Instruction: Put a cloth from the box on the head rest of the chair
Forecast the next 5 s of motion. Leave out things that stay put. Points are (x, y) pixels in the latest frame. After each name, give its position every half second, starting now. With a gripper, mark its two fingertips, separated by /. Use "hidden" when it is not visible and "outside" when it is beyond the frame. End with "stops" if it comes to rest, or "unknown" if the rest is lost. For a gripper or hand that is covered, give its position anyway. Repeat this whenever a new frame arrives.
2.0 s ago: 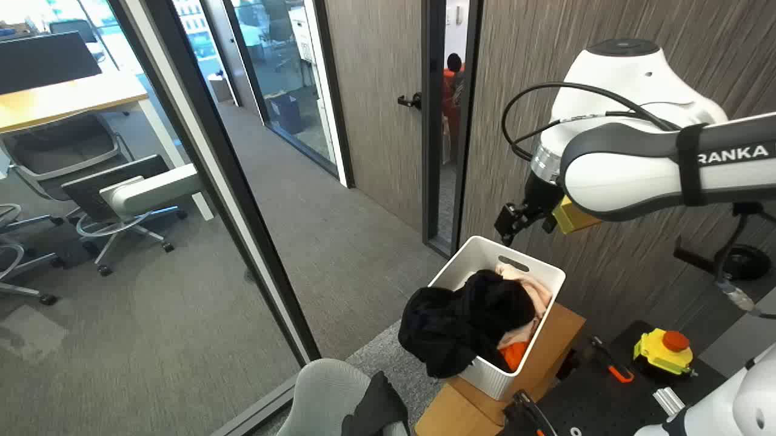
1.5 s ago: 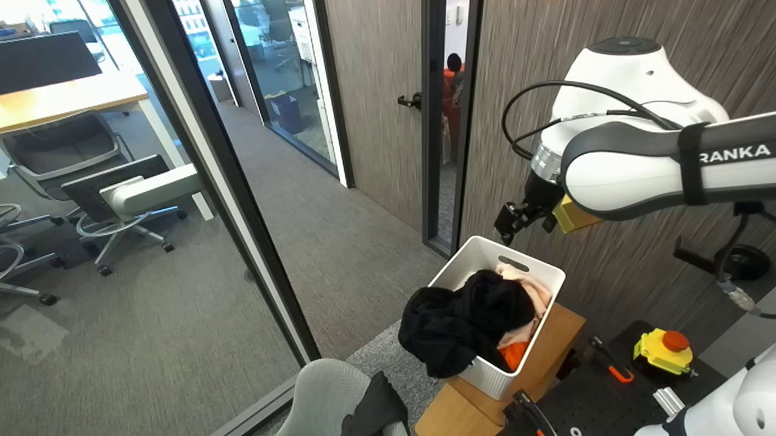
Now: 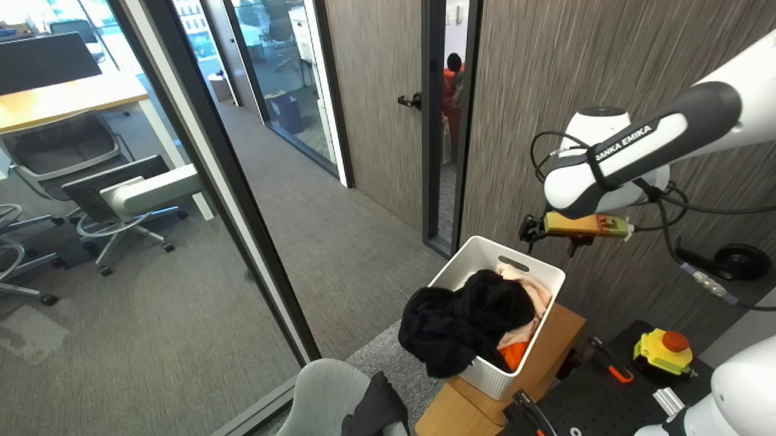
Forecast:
peach cloth: (519, 302) (519, 302) (519, 302) (519, 302) (519, 302) (519, 302) (519, 302) (519, 303) (518, 302) (512, 293) (498, 274)
gripper: (568, 254)/(530, 252) (549, 265)/(515, 258) (533, 272)/(502, 262) (528, 278)/(500, 267) (526, 280)/(499, 270) (524, 280)/(499, 271) (515, 279)/(506, 276) (512, 278)/(509, 277) (508, 276)/(506, 275) (495, 261)/(493, 261) (485, 242)/(483, 241)

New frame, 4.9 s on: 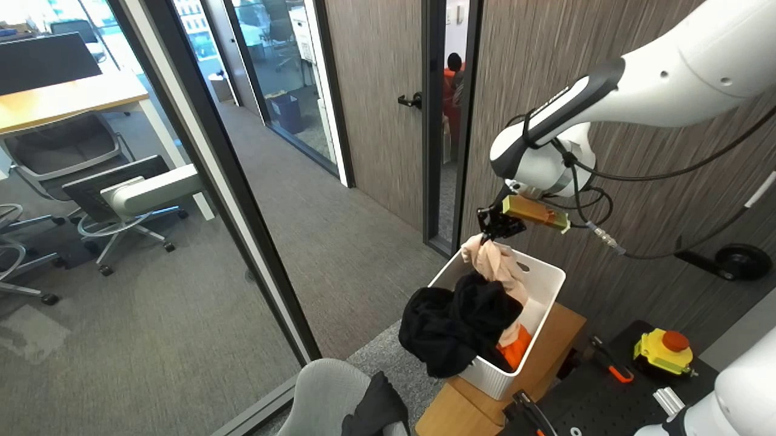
peach cloth: (500, 279) (483, 247) (432, 231) (408, 265) (384, 299) (364, 334) (367, 360) (370, 376) (364, 388) (361, 395) (361, 394)
gripper: (486, 245)/(484, 245) (471, 215)/(468, 214) (427, 192)/(424, 192) (391, 206)/(388, 207) (373, 248)/(370, 248) (355, 292)/(352, 294) (357, 334)/(355, 336) (359, 356)/(357, 358) (340, 380)/(338, 383) (336, 399)/(334, 402) (341, 381)/(329, 399)

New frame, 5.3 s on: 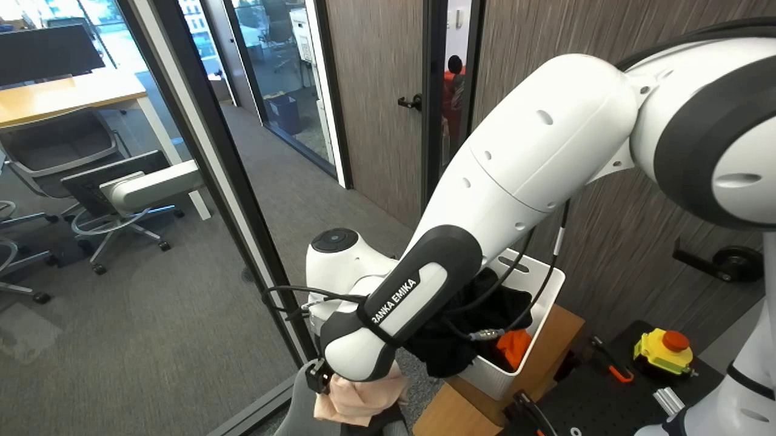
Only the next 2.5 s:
gripper: (344, 363)/(325, 389) (342, 326)/(315, 357) (380, 255)/(352, 282) (473, 220)/(441, 246) (567, 210)/(526, 233) (627, 207)/(581, 228)

